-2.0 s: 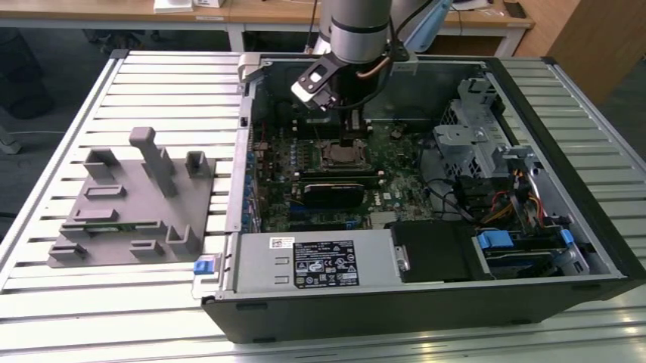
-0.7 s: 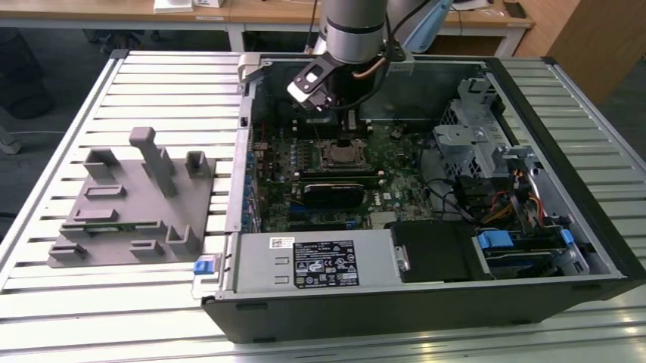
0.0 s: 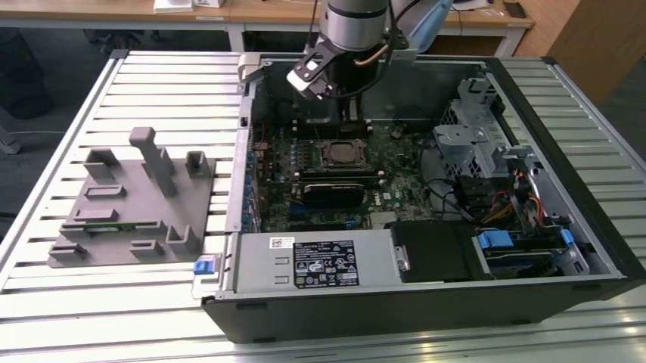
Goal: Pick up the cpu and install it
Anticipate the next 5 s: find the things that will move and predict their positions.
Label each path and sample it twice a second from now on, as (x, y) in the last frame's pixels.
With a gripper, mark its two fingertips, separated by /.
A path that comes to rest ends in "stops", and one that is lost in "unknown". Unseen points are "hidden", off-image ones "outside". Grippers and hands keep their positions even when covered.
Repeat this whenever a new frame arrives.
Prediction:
gripper: (344, 140)/(344, 140) (345, 131)/(345, 130) (347, 125)/(346, 124) stops

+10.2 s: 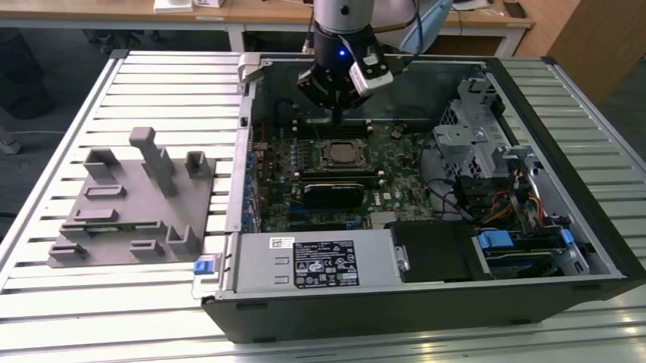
gripper: (336, 126)/(336, 126) (334, 127)/(334, 127) (329, 128)/(329, 128) (324, 129)/(324, 129) (321, 130)/(320, 130) (316, 131)/(316, 131) (313, 131)/(313, 131) (312, 131)/(311, 131) (309, 130)/(309, 130) stops

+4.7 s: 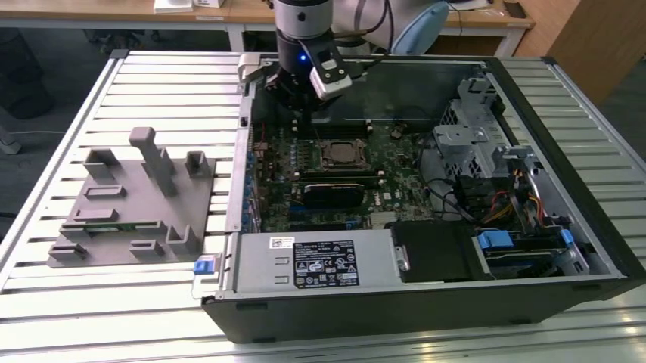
thin metal CPU socket lever: (317, 133) (317, 133) (317, 133) (317, 133) (317, 133) (320, 131) (330, 132) (338, 133) stops
gripper: (307, 128)/(307, 128) (305, 126)/(305, 126) (304, 125)/(304, 125) (304, 122)/(304, 122) (307, 122)/(307, 122) (315, 122)/(315, 122) (325, 122)/(324, 122) (331, 122)/(331, 122) (331, 120)/(331, 120) (331, 121)/(331, 121) (333, 125)/(333, 125)

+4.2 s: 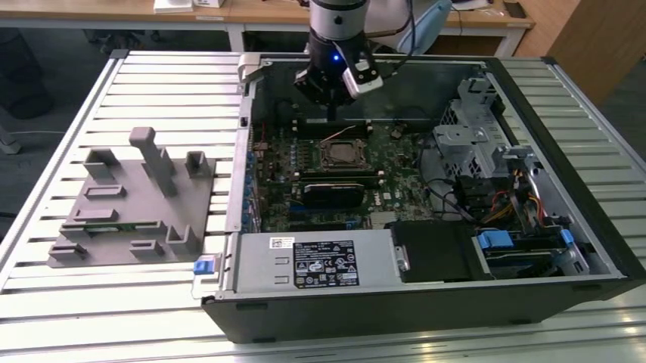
gripper: (331, 120)/(331, 120) (332, 123)/(332, 123) (334, 126)/(333, 126) (336, 127)/(336, 127) (338, 128)/(338, 128) (340, 129)/(340, 129) (341, 130)/(341, 130) (343, 130)/(342, 130) stops

